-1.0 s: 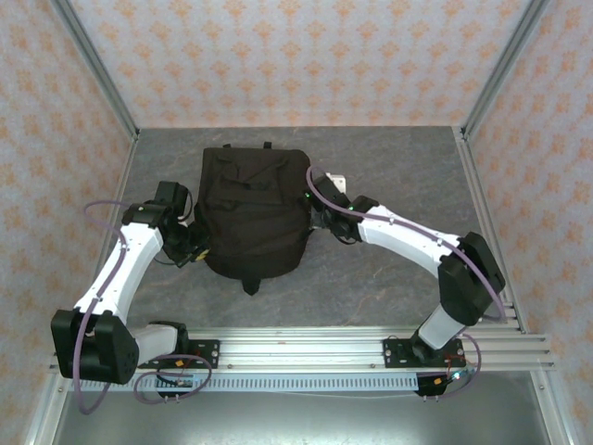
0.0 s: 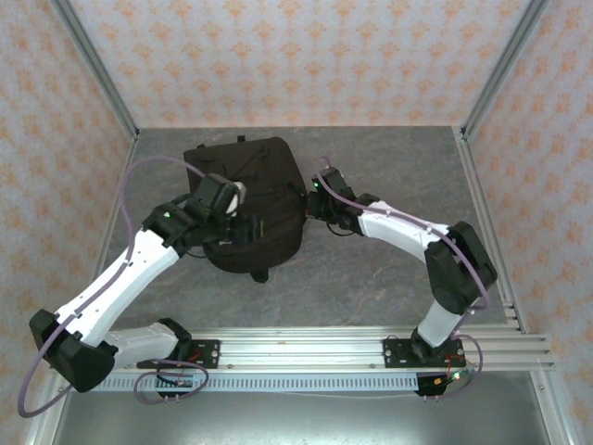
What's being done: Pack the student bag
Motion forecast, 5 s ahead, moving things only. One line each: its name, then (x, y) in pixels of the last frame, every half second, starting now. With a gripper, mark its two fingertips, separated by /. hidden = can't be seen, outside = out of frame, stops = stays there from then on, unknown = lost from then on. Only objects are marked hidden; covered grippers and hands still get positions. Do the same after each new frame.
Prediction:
black backpack: (246, 205) (246, 205) (246, 205) (246, 205) (246, 205) (266, 230) (280, 250) (281, 249) (290, 240) (296, 232) (296, 232)
left gripper: (259, 235)/(259, 222) (296, 245)/(302, 232) (299, 248)/(306, 236) (298, 251)/(305, 239) (297, 252)/(305, 240) (318, 282)/(330, 269) (320, 303)/(334, 289) (296, 270)/(306, 259) (239, 213)/(237, 197) (243, 195)/(241, 178) (149, 195)/(205, 180)
right gripper: (307, 197)/(307, 214) (316, 190)/(315, 202) (314, 183)/(312, 192) (309, 181)/(308, 188) (307, 176)/(306, 182) (333, 160)/(329, 173) (344, 162)/(338, 178) (321, 178)/(318, 190) (337, 176)/(335, 189) (347, 166)/(342, 178) (374, 163)/(408, 152)

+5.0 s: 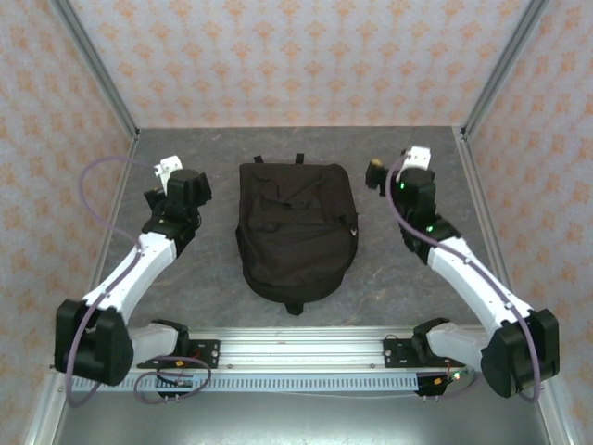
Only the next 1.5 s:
left gripper: (149, 195)/(205, 180) (155, 202)/(207, 189) (160, 210)/(209, 199) (165, 216)/(210, 207)
right gripper: (374, 163)/(408, 152) (384, 176)/(421, 174) (393, 189)/(435, 195) (400, 199)/(446, 212)

